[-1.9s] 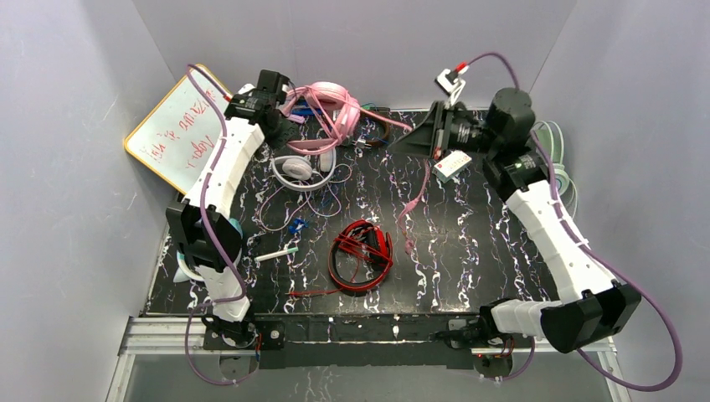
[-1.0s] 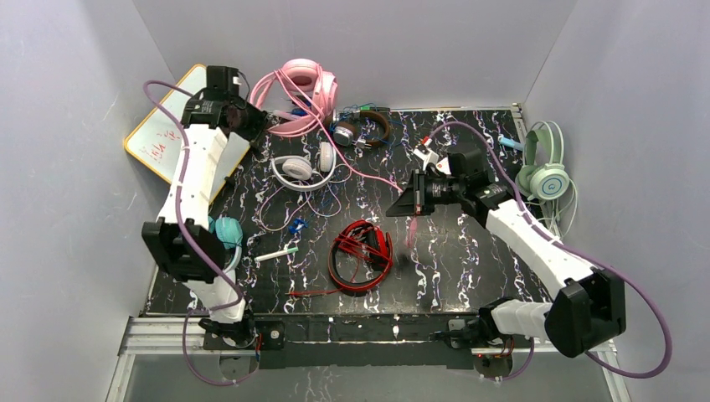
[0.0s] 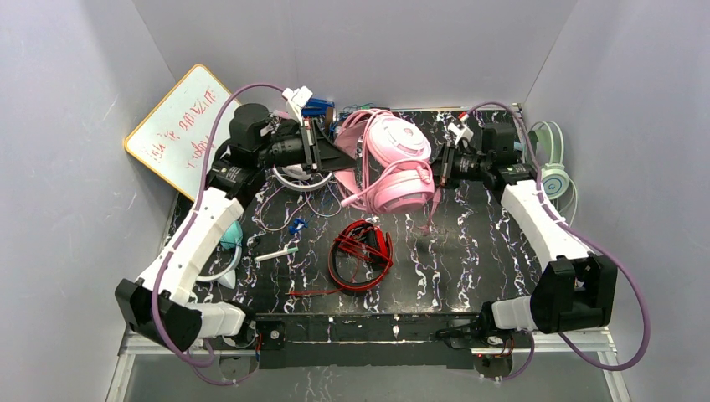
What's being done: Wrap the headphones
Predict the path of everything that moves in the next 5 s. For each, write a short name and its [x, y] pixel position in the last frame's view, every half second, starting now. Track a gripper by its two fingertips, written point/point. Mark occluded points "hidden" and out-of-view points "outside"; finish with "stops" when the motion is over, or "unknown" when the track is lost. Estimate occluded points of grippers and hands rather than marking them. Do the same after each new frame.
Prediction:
pink headphones with cable: [384, 162] [378, 199] [359, 195] [360, 187] [360, 164] [358, 161] [359, 161] [360, 159] [357, 160] [341, 166] [325, 172]
robot's left gripper: [355, 164]/[355, 163] [347, 199]/[347, 200] [321, 174]/[323, 175] [321, 168]/[322, 168] [313, 159]/[314, 159] [308, 157]/[309, 157] [309, 156]/[311, 155] [314, 159]/[316, 159] [308, 158]/[309, 157] [292, 157]/[294, 156] [269, 189]/[271, 188]
robot's right gripper: [413, 180]/[413, 180] [417, 160]/[417, 160] [407, 163]/[407, 164] [378, 174]/[378, 174] [356, 182]/[358, 184] [350, 184]/[355, 186] [344, 188]/[351, 189] [343, 180]/[353, 184] [353, 186]/[375, 190] [365, 187]/[383, 183] [358, 207]/[375, 203]

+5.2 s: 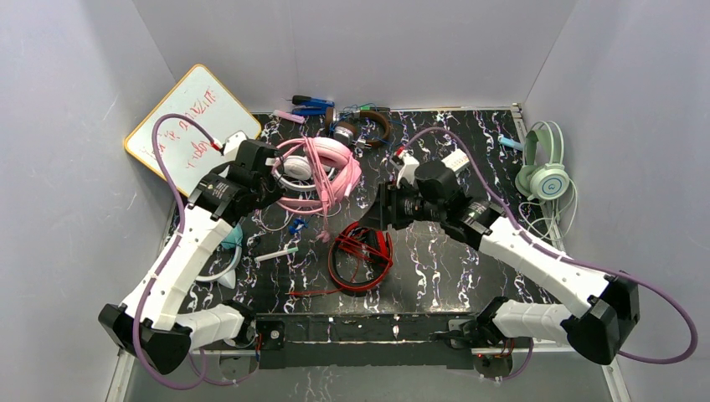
pink headphones with cable: [317, 174] [327, 171] [338, 162] [349, 159] [358, 161] [362, 166] [391, 183] [407, 203] [418, 222] [427, 229] [435, 236]
red and black headphones: [361, 257] [361, 257] [361, 257] [361, 257] [361, 257] [361, 257] [361, 257] [361, 257] [361, 255] [367, 248] [373, 240]
robot's left gripper: [276, 190]/[277, 189] [290, 185]/[291, 184] [301, 178]/[302, 177] [310, 173]/[311, 172] [320, 175]/[321, 174] [325, 182]/[326, 181] [340, 185]/[341, 184] [376, 206]/[377, 206] [384, 215]/[385, 216] [401, 220]/[402, 221] [415, 216]/[416, 217]
robot's right gripper: [358, 222]/[372, 220] [357, 237]/[368, 241] [361, 212]/[365, 237] [362, 209]/[363, 234] [359, 213]/[360, 226] [382, 197]/[382, 199] [403, 198]/[403, 200] [419, 190]/[419, 191] [417, 203]/[417, 204] [427, 234]/[428, 235] [438, 222]/[439, 223]

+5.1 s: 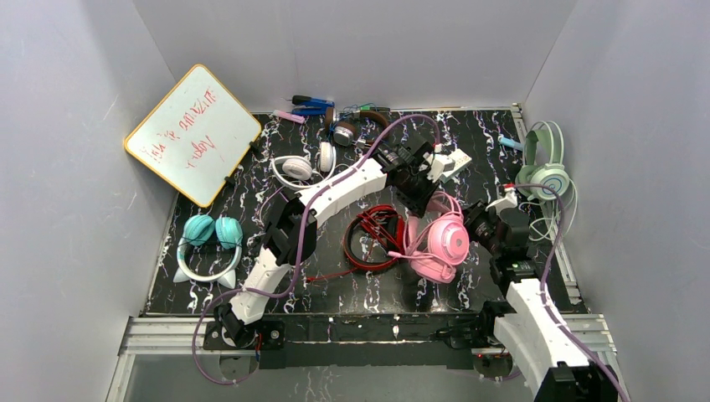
pink headphones with cable: [437, 238] [445, 233] [432, 251] [409, 255] [401, 256] [398, 252] [400, 248] stops
red and black headphones: [375, 238] [376, 238] [368, 236] [344, 229] [335, 227] stops
robot's left gripper: [424, 216]/[425, 217] [433, 212]/[434, 213] [411, 228]/[412, 229] [374, 222]/[375, 223] [387, 219]/[388, 221] [381, 215]/[382, 217] [380, 213]/[382, 217] [366, 188]/[386, 212] [286, 191]/[321, 192] [245, 215]/[276, 204] [238, 218]/[266, 205]
robot's right gripper: [444, 213]/[445, 214] [454, 209]/[456, 210] [439, 235]/[440, 235] [407, 240]/[408, 240] [418, 241]/[420, 242] [440, 229]/[451, 237] [443, 212]/[458, 223] [442, 200]/[465, 211] [456, 191]/[482, 199] [454, 201]/[483, 204] [456, 207]/[485, 211]

